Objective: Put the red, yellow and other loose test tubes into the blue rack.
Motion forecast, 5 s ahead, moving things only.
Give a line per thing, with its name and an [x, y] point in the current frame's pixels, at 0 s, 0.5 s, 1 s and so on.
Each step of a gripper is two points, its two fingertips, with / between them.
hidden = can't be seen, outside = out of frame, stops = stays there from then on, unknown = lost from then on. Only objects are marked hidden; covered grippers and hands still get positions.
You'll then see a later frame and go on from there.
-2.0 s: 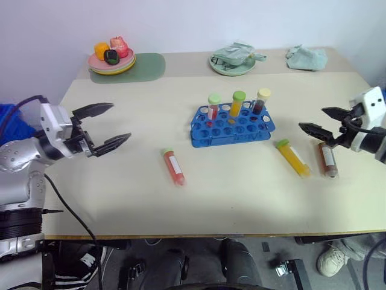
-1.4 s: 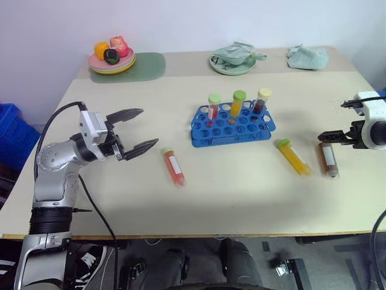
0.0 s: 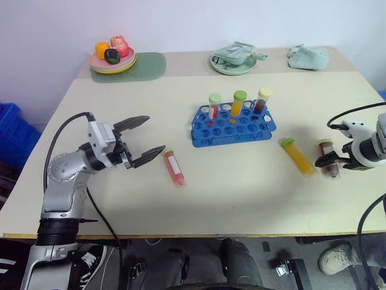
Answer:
brown test tube with cream cap: [328, 159] [328, 159] [328, 152] [327, 119] [296, 94] [267, 100] [265, 104] [264, 106] [264, 109] [262, 116] [264, 119]
red test tube with light green cap: [174, 167] [174, 167] [174, 167] [173, 168] [169, 169] stops
left gripper: [150, 117]/[166, 146] [150, 117]/[166, 145] [150, 116]/[166, 144] [150, 115]/[165, 143] [147, 105]/[162, 133] [145, 105]/[159, 133] [144, 116]/[156, 142] [144, 114]/[156, 142] [143, 112]/[155, 139] stops
right gripper: [341, 153]/[315, 164] [335, 155]/[317, 163] [330, 151]/[319, 157] [329, 123]/[318, 126] [299, 98]/[282, 99] [271, 102]/[255, 103] [270, 105]/[255, 107] [269, 107]/[255, 109] [269, 110]/[254, 112] [271, 108]/[252, 113] [287, 102]/[261, 113]

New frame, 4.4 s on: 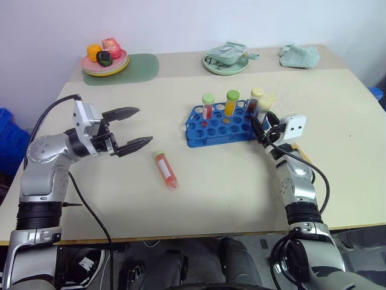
brown test tube with cream cap: [261, 115] [263, 119] [267, 120] [273, 121] [273, 121] [273, 121] [273, 121] [268, 120] [264, 119] stops
yellow test tube with green cap: [296, 155] [297, 155] [300, 155] [307, 158] [307, 158] [307, 158] [308, 159] [280, 138] [251, 116] [242, 114] [238, 113]
left gripper: [140, 109]/[153, 137] [141, 109]/[154, 137] [153, 112]/[165, 141] [160, 118]/[173, 146] [159, 120]/[174, 148] [159, 120]/[174, 147] [158, 120]/[173, 147] [156, 114]/[171, 141] [154, 108]/[169, 135] stops
right gripper: [268, 111]/[251, 114] [282, 98]/[255, 107] [304, 120]/[282, 137] [324, 144]/[302, 155] [317, 148]/[293, 166] [315, 155]/[300, 167] [314, 158]/[305, 167] [286, 138]/[273, 144] [257, 118]/[242, 121] [248, 116]/[232, 117] [244, 116]/[229, 118]

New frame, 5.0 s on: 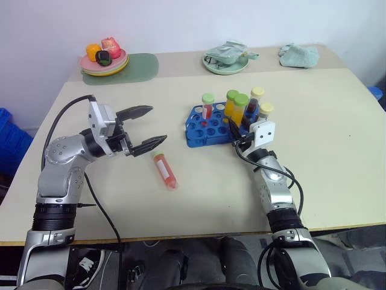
brown test tube with cream cap: [262, 119] [262, 119] [266, 119] [270, 121] stops
yellow test tube with green cap: [238, 113] [237, 123] [240, 123] [244, 124] stops
red test tube with light green cap: [166, 170] [166, 170] [168, 169] [171, 169] [171, 169] [171, 169] [172, 169] [173, 169] [174, 170] [165, 146] [155, 122]
left gripper: [153, 108]/[167, 136] [153, 108]/[167, 137] [139, 121]/[158, 144] [141, 142]/[161, 159] [162, 151]/[179, 157] [169, 161]/[185, 156] [168, 163]/[182, 155] [170, 164]/[181, 158] [171, 165]/[179, 160] [161, 140]/[171, 139] [151, 114]/[163, 118]
right gripper: [244, 116]/[229, 118] [249, 111]/[224, 121] [266, 112]/[248, 137] [254, 114]/[244, 146] [245, 119]/[238, 151] [245, 122]/[238, 154] [248, 129]/[243, 160] [253, 138]/[251, 169] [258, 145]/[258, 176] [260, 143]/[258, 173] [262, 140]/[258, 170]

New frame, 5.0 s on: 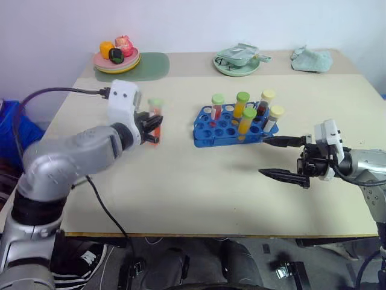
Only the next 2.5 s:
red test tube with light green cap: [155, 122] [177, 113] [213, 107] [221, 114] [221, 117] [223, 119]
left gripper: [151, 114]/[163, 118] [173, 105]/[186, 113] [208, 98]/[221, 106] [218, 106]/[229, 114] [219, 108]/[229, 116] [220, 110]/[231, 118]
right gripper: [262, 140]/[258, 170] [267, 129]/[256, 157] [270, 127]/[257, 151] [273, 124]/[258, 148] stops

